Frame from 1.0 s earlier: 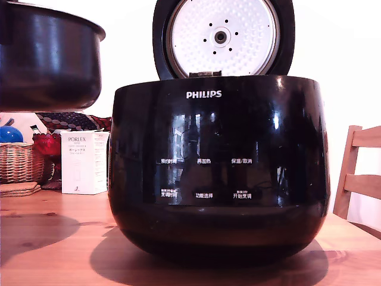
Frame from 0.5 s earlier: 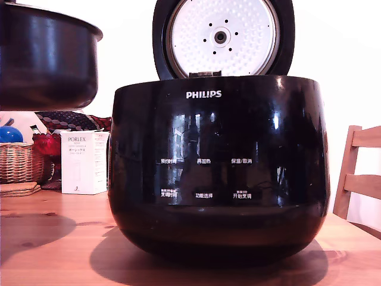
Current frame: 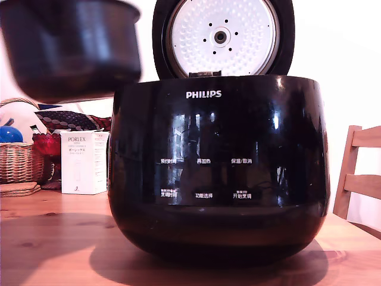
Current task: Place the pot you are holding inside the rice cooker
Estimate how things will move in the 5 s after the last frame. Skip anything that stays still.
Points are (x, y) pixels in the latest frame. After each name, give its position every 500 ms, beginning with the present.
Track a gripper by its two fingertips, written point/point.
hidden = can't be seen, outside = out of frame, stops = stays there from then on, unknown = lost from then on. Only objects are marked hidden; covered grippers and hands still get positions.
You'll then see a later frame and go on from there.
black inner pot: (70, 46) (146, 24) (185, 33) (203, 46) (207, 59) (210, 71) (211, 75) (212, 77) (214, 82) (213, 60) (214, 88)
black robot gripper: (55, 34)/(56, 25) outside outside outside (192, 53)/(195, 44) (194, 70)/(198, 60) (195, 76)/(199, 67) (190, 78)/(195, 70) (175, 83)/(183, 77) (179, 56)/(186, 50) (185, 83)/(191, 76)

